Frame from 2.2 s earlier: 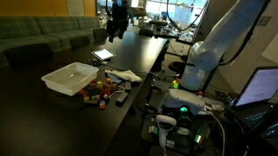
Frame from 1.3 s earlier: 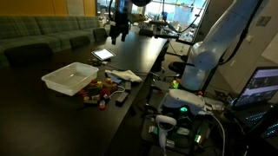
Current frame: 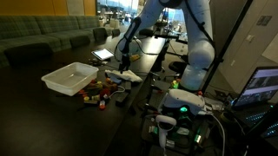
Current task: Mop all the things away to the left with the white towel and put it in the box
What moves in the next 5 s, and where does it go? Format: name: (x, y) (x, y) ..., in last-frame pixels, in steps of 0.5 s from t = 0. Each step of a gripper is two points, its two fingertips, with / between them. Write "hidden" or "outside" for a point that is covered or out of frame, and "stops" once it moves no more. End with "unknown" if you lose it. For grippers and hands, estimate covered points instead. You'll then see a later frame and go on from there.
white towel: (125, 76) (125, 76) (125, 76) (125, 76) (126, 76) (130, 77) (134, 81) (135, 88) (131, 97) (125, 106) (119, 115)
dark grey eraser block: (122, 99) (122, 99) (122, 99) (122, 99) (122, 99) (122, 99) (122, 99) (121, 101) (117, 106) (106, 113) (95, 120)
dark grey eraser block: (128, 87) (128, 87) (128, 87) (128, 87) (128, 87) (128, 87) (128, 87) (127, 91) (121, 101) (112, 109) (103, 117)
blue sponge: (116, 80) (116, 80) (116, 80) (116, 80) (116, 80) (116, 80) (116, 80) (116, 81) (118, 82) (120, 85) (122, 88)
orange disc: (102, 107) (102, 107) (102, 107) (102, 107) (102, 107) (102, 107) (102, 107) (102, 107) (100, 108) (94, 110) (87, 113)
gripper: (127, 70)/(122, 73) (126, 73)/(121, 76) (126, 74)/(121, 77) (125, 75)/(121, 77) (126, 75)/(125, 76) (131, 74)/(130, 75) (137, 80)/(136, 81) (137, 85)/(136, 87) (130, 93)/(129, 94) (124, 99)/(123, 101) (113, 108)/(111, 109)

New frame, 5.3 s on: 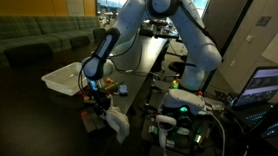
white towel: (116, 120) (115, 107) (114, 93) (122, 76) (125, 70) (127, 78) (126, 86) (118, 89) (109, 98) (102, 106) (99, 105)
dark grey eraser block: (89, 124) (86, 127) (83, 129) (82, 130) (82, 130) (82, 130) (82, 130) (82, 130) (82, 130) (77, 138) (71, 147)
dark grey eraser block: (99, 121) (96, 123) (93, 125) (92, 126) (92, 126) (92, 126) (92, 126) (92, 126) (92, 126) (86, 132) (80, 138)
blue sponge: (123, 90) (123, 90) (123, 90) (123, 90) (123, 90) (123, 90) (121, 92) (113, 97) (104, 108) (93, 119) (87, 125)
brown plush toy: (109, 87) (109, 87) (109, 87) (109, 87) (109, 87) (109, 87) (108, 87) (101, 90) (92, 94) (89, 97) (89, 100)
red plush radish with green leaves: (101, 93) (101, 93) (101, 93) (101, 93) (101, 93) (101, 93) (101, 93) (95, 94) (82, 99) (73, 101) (71, 101)
white cable: (112, 94) (112, 94) (112, 94) (112, 94) (112, 94) (112, 94) (111, 94) (107, 96) (101, 98) stops
orange disc: (84, 114) (84, 114) (84, 114) (84, 114) (84, 114) (84, 114) (84, 114) (84, 114) (84, 115) (83, 118) (81, 120)
wooden block: (91, 103) (91, 103) (91, 103) (91, 103) (91, 103) (91, 103) (91, 103) (88, 106) (86, 109) (82, 113) (79, 115)
yellow disc: (86, 99) (86, 99) (86, 99) (86, 99) (86, 99) (86, 99) (86, 99) (80, 101) (64, 105) (57, 108) (56, 108)
gripper: (109, 115)/(106, 117) (98, 110)/(96, 112) (107, 83)/(106, 83) (121, 61)/(119, 61) (125, 55)/(123, 55) (126, 72)/(124, 72) (124, 83)/(122, 84) (113, 87)/(111, 89) (101, 97)/(100, 99) (93, 108)/(92, 110) (87, 105)/(87, 107)

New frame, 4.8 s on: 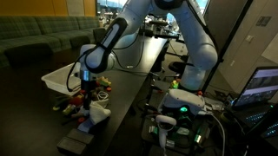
white towel: (97, 111) (102, 96) (107, 80) (113, 62) (112, 69) (111, 76) (108, 79) (102, 83) (96, 88) (86, 97) (74, 107)
dark grey eraser block: (72, 147) (71, 147) (71, 148) (71, 148) (71, 148) (71, 148) (71, 148) (71, 148) (68, 149) (59, 153) (59, 153)
dark grey eraser block: (80, 137) (80, 138) (79, 138) (79, 138) (79, 138) (79, 138) (79, 138) (79, 138) (78, 141) (74, 149) (73, 150)
blue sponge: (87, 125) (87, 125) (87, 124) (87, 124) (87, 124) (87, 124) (87, 124) (87, 125) (87, 128) (90, 138) (93, 141)
brown plush toy: (89, 100) (89, 100) (90, 101) (90, 101) (90, 101) (90, 101) (90, 101) (89, 103) (89, 107) (90, 118) (90, 124)
red plush radish with green leaves: (71, 101) (71, 101) (71, 101) (71, 101) (71, 101) (71, 101) (71, 101) (71, 102) (69, 103) (65, 106) (54, 117)
white cable: (102, 98) (101, 99) (100, 100) (100, 100) (100, 100) (100, 100) (100, 100) (100, 101) (99, 104) (97, 112) (97, 119)
orange disc: (81, 120) (81, 120) (81, 120) (81, 120) (81, 120) (81, 120) (81, 120) (81, 121) (80, 124) (77, 132) (76, 136)
wooden block: (79, 115) (79, 115) (79, 116) (79, 116) (79, 116) (79, 116) (79, 116) (78, 116) (77, 119) (75, 125) (72, 131)
yellow disc: (56, 108) (56, 108) (56, 108) (56, 108) (56, 108) (56, 108) (56, 108) (56, 108) (56, 108) (55, 110) (50, 115)
gripper: (88, 109)/(87, 111) (93, 92)/(93, 93) (105, 67)/(104, 67) (111, 48)/(110, 47) (107, 57)/(105, 57) (108, 71)/(106, 72) (101, 77)/(99, 78) (96, 84)/(94, 86) (89, 91)/(87, 93) (78, 101)/(76, 103) (65, 111)/(62, 114)

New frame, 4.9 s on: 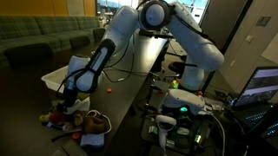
white towel: (76, 106) (61, 111) (56, 109) (76, 87) (96, 73) (113, 75) (126, 77) (116, 85) (103, 94) (85, 107) (72, 108)
red plush radish with green leaves: (56, 115) (41, 125) (29, 132) stops
wooden block: (73, 130) (71, 134) (69, 137) stops
yellow disc: (50, 115) hidden hidden (46, 119) stops
gripper: (67, 110)/(64, 112) (50, 118)/(46, 121) (43, 104)/(39, 106) (69, 77)/(67, 77) (95, 57)/(93, 56) (117, 56)/(114, 56) (124, 70)/(122, 71) (108, 84)/(106, 85) (95, 95)/(93, 96) (75, 107)/(72, 109) (62, 103)/(60, 105)

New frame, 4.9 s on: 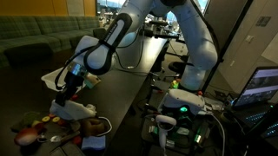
white towel: (72, 110) (78, 94) (93, 85) (104, 87) (101, 93) (93, 99) (83, 104) (70, 106) (54, 104) (49, 76) (56, 70)
gripper: (63, 105)/(60, 107) (69, 81)/(66, 81) (89, 69)/(86, 69) (102, 77)/(100, 78) (94, 85)/(92, 87) (84, 100)/(82, 103) (72, 103)/(70, 105) (58, 107)/(55, 110) (39, 100)/(35, 102) (38, 55)/(33, 55) (58, 33)/(54, 32)

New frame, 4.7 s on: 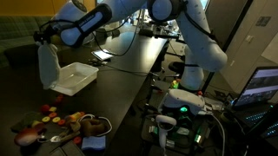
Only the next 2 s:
white towel: (49, 65) (60, 73) (70, 80) stops
gripper: (45, 44)/(40, 43) (59, 32)/(54, 31) (62, 43)/(52, 42) (74, 44)/(61, 45) (98, 43)/(88, 44)

